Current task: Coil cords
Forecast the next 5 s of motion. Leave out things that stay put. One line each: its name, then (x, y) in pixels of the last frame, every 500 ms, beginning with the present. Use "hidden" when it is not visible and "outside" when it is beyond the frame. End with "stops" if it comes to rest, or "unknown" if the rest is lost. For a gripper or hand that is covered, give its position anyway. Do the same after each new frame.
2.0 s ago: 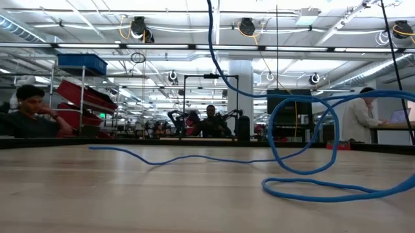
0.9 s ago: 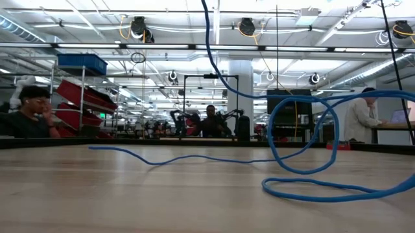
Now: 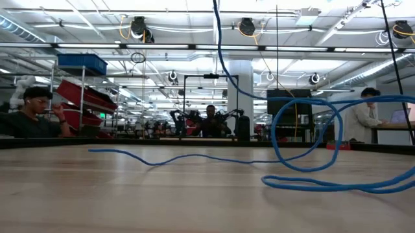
blue cord: (316, 141) (313, 138) (317, 132) (322, 132) (324, 141) (319, 147) (320, 139) (317, 135) (313, 133) stops

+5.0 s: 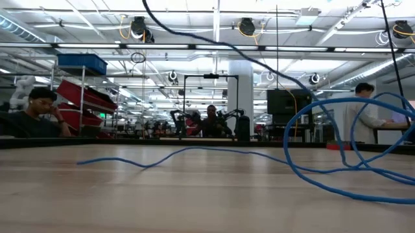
blue cord: (311, 132) (316, 131) (326, 136) (327, 136) (324, 135) (307, 138) (289, 141) (289, 143) (289, 142) (282, 138) (282, 137)

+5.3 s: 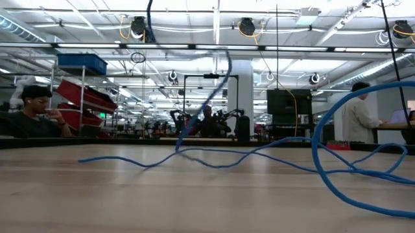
blue cord: (283, 137) (290, 138) (298, 140) (298, 144) (295, 149) (279, 146) (276, 142) stops

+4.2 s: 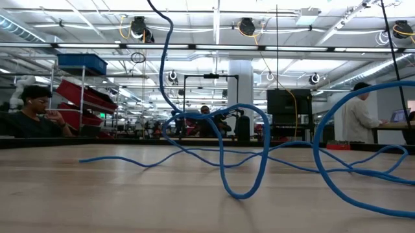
blue cord: (276, 142) (275, 142) (275, 142) (275, 142) (274, 141) (272, 141) (292, 121) (292, 119) (282, 125) (280, 126) (270, 129)

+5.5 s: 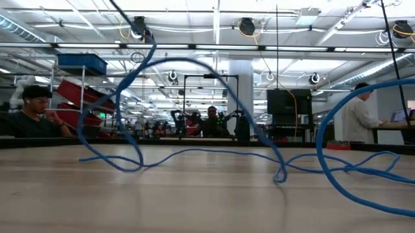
blue cord: (246, 135) (239, 135) (236, 135) stops

